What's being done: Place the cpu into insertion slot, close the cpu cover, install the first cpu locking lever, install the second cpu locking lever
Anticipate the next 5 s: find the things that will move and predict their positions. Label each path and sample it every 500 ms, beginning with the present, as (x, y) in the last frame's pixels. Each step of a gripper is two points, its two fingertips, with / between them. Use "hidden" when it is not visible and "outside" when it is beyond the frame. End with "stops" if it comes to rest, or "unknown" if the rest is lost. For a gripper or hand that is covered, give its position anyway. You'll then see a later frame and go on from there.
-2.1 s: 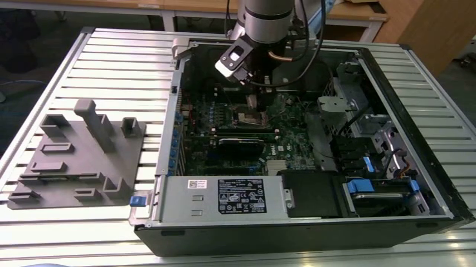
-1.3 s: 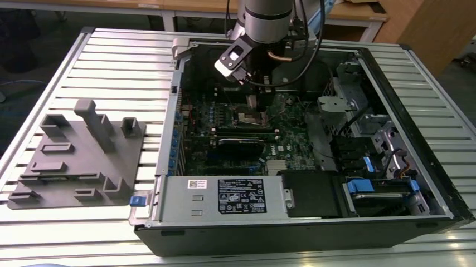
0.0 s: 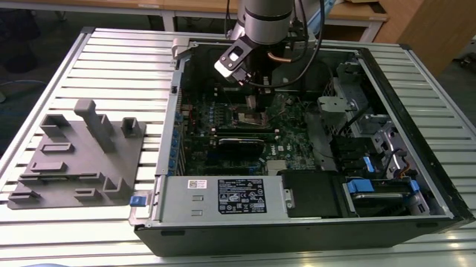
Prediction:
silver cpu chip: (255, 99) (255, 100) (255, 100) (255, 101) (254, 101) (254, 102) (252, 103) (252, 106) (251, 109) stops
gripper: (260, 116)/(256, 102) (260, 116)/(256, 102) (259, 116)/(256, 102) (257, 116)/(254, 102) (257, 116)/(254, 102) (256, 117)/(254, 103) (255, 118)/(253, 104) (253, 120)/(251, 106) (253, 123)/(251, 109) stops

